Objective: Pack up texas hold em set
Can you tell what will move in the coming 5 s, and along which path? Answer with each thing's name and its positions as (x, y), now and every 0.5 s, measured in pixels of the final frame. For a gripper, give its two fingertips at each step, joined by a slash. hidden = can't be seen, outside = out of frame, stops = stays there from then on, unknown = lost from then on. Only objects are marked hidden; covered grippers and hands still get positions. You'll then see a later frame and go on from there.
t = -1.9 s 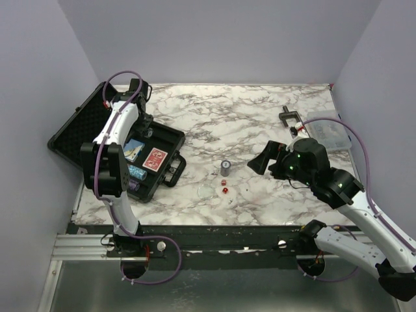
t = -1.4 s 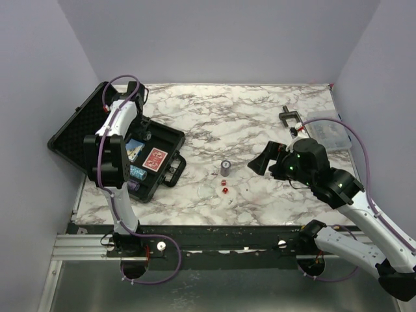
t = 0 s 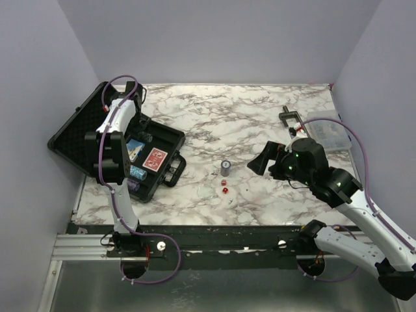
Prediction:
robot's left gripper: (139, 139)/(145, 131) (134, 138)/(145, 122) (121, 126)/(137, 109) (119, 144)/(140, 132) (144, 138)/(165, 137) (161, 139)/(180, 145) (160, 140)/(179, 146) stops
robot's right gripper: (249, 164)/(269, 168) (249, 164)/(269, 168) (247, 165)/(267, 168) (240, 167)/(260, 169) (232, 168)/(253, 170) (220, 164)/(242, 165) (216, 165)/(238, 163) (218, 167)/(235, 164) (222, 168)/(232, 166) stops

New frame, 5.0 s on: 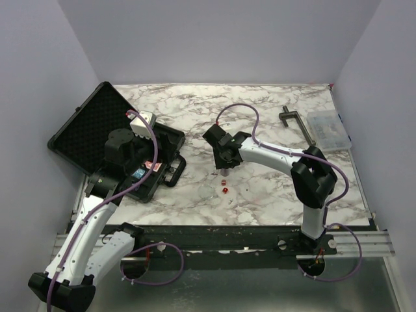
purple poker chip stack: (225, 168) (225, 168) (226, 167) (229, 166) (222, 177) (222, 193) (220, 191) (219, 189) (217, 187) stops
robot's left gripper: (158, 140)/(176, 145) (159, 140)/(177, 145) (169, 144)/(187, 155) (182, 150)/(197, 165) (190, 156)/(200, 176) (205, 175)/(206, 197) (212, 176)/(214, 194) (215, 181)/(217, 196) (217, 185)/(218, 196) (218, 189)/(219, 195) (217, 186)/(218, 192)
robot's right gripper: (222, 167)/(230, 165) (222, 166)/(231, 165) (224, 159)/(233, 158) (228, 163)/(236, 161) (222, 174)/(228, 171) (224, 191)/(226, 185) (220, 190)/(223, 184) (218, 188)/(220, 182) (216, 189)/(218, 183) (216, 189)/(218, 183) (214, 184)/(220, 171)

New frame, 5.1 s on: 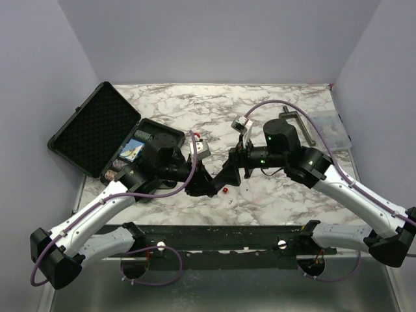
purple poker chip stack: (216, 185) (208, 169) (197, 156) (186, 148) hidden (173, 149) (171, 147) (168, 143) (165, 140) (161, 141) (161, 141)
robot's left gripper: (216, 184)/(218, 191) (207, 171)/(213, 175) (193, 160)/(201, 159) (182, 156)/(189, 153) (172, 153)/(178, 148) (166, 149)/(172, 143) (166, 149)/(171, 143) (161, 145)/(166, 139) (159, 142)/(164, 137) (155, 144)/(159, 139) (155, 144)/(159, 139)
robot's right gripper: (214, 179)/(222, 167) (230, 150)/(248, 144) (236, 152)/(255, 147) (238, 157)/(256, 153) (235, 146)/(254, 152) (237, 132)/(245, 146) (243, 130)/(242, 146) (231, 131)/(231, 149) (226, 131)/(231, 149) (227, 131)/(234, 148) (227, 133)/(234, 150)

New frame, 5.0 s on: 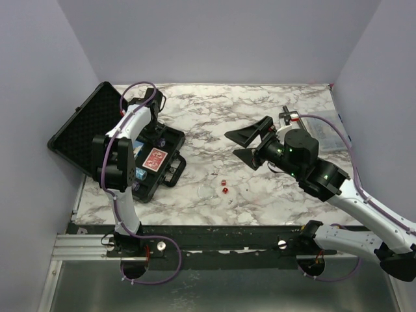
robot's left gripper: (155, 144)/(159, 139) (152, 145)/(160, 136) (146, 144)/(157, 132) (163, 141)/(173, 137) (169, 141)/(174, 140) (165, 139)/(170, 138) (163, 138)/(175, 135) (150, 124)/(172, 119) (134, 125)/(159, 122) (141, 130)/(166, 129) (148, 130)/(173, 133)
robot's right gripper: (227, 133)/(234, 150) (226, 135)/(234, 152) (227, 139)/(235, 155) (225, 142)/(236, 156) (225, 144)/(236, 157) (225, 144)/(236, 157) (225, 146)/(237, 158) (224, 153)/(243, 158) (225, 159)/(246, 158) (226, 167)/(247, 165) (222, 171)/(242, 170)

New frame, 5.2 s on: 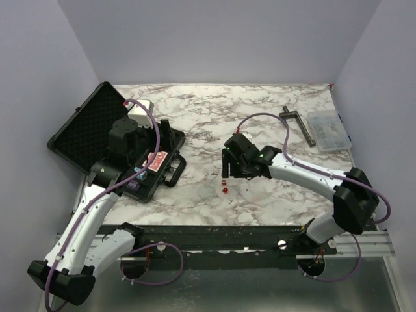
red die: (224, 183) (224, 183) (224, 183) (223, 183) (222, 183) (222, 183) hidden hidden hidden (168, 146) (169, 145)
robot's left gripper: (149, 130)/(173, 133) (145, 130)/(170, 133) (145, 131)/(170, 133) (145, 131)/(170, 133) (145, 131)/(170, 133) (145, 131)/(170, 133) (140, 131)/(165, 132) (119, 134)/(146, 131) (107, 136)/(134, 130) (103, 136)/(130, 130) (103, 137)/(130, 130)
robot's right gripper: (223, 175)/(239, 174) (221, 179)/(232, 180) (219, 180)/(228, 180) (219, 181)/(224, 181) (219, 181)/(225, 181) (221, 183)/(223, 183) (213, 174)/(215, 173) (188, 154)/(191, 154) (171, 147)/(174, 147) (165, 145)/(167, 145) (167, 144)/(169, 144)

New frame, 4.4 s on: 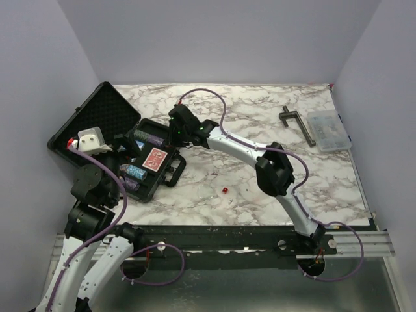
robot's left gripper: (103, 137)/(130, 130) (103, 137)/(130, 130) (103, 137)/(130, 130) (103, 137)/(130, 130) (104, 136)/(131, 130) (122, 133)/(148, 131) (170, 146)/(191, 155) (202, 177)/(220, 187) (214, 195)/(229, 203) (224, 191)/(234, 198) (224, 188)/(232, 193)
robot's right gripper: (166, 145)/(169, 145) (166, 144)/(169, 144) (165, 145)/(171, 145) (160, 143)/(174, 143) (168, 125)/(188, 125) (206, 142)/(229, 142) (234, 146)/(258, 148) (252, 136)/(275, 142) (253, 144)/(276, 150) (255, 146)/(278, 151) (257, 147)/(280, 153)

